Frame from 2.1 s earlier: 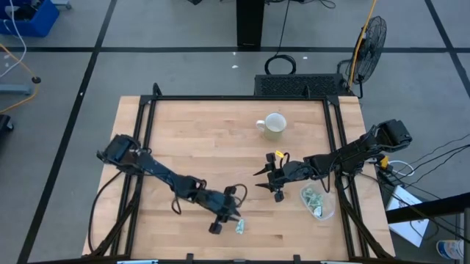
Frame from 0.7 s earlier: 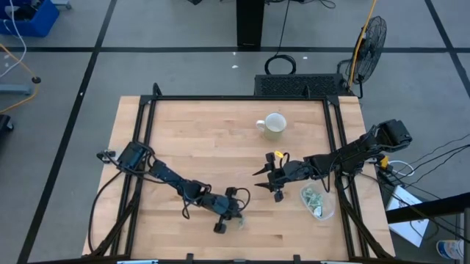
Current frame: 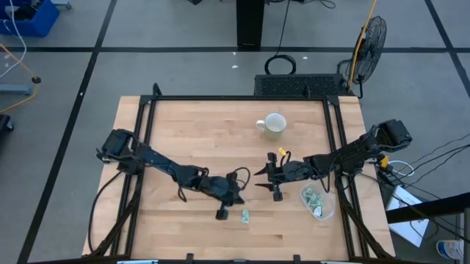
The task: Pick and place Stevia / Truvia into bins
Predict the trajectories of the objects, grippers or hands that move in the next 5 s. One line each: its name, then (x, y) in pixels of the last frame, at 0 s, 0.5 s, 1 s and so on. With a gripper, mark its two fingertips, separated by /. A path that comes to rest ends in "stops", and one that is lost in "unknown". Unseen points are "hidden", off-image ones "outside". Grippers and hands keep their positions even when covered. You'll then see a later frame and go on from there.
small green sweetener packet: (245, 216) (245, 216) (247, 216) (248, 216) (248, 216) (249, 216) (252, 212) (261, 204) (283, 188) hidden hidden
robot's left gripper: (243, 202)/(243, 204) (245, 205)/(242, 214) (246, 208)/(243, 216) (248, 208)/(244, 215) (248, 190)/(246, 197) (238, 165)/(238, 173) (234, 163)/(234, 171) (234, 159)/(234, 167) (225, 143)/(226, 151) (218, 137)/(220, 145) (207, 128)/(210, 136)
robot's right gripper: (255, 183)/(254, 175) (255, 184)/(255, 175) (255, 184)/(254, 175) (256, 184)/(255, 176) (259, 210)/(256, 202) (248, 219)/(244, 212) (250, 214)/(247, 207) (253, 204)/(253, 204) (293, 185)/(293, 185) (311, 188)/(311, 188) (308, 197)/(309, 194)

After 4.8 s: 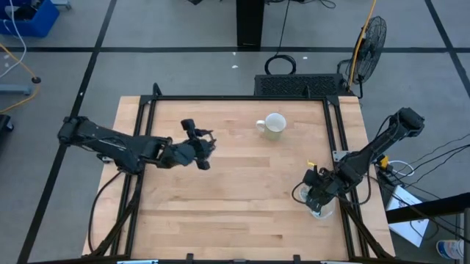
robot's left gripper: (214, 131)/(216, 139) (187, 113)/(192, 122) (168, 117)/(172, 125) (177, 130)/(180, 137) (167, 131)/(168, 138) (182, 143)/(183, 150) (184, 149)/(184, 157) stops
robot's right gripper: (307, 197)/(309, 194) (309, 189)/(309, 185) (299, 159)/(300, 155) (301, 166)/(300, 161) (303, 167)/(302, 162) (304, 171)/(302, 166) (300, 171)/(299, 167) (298, 172)/(298, 167) (302, 168)/(300, 164) stops

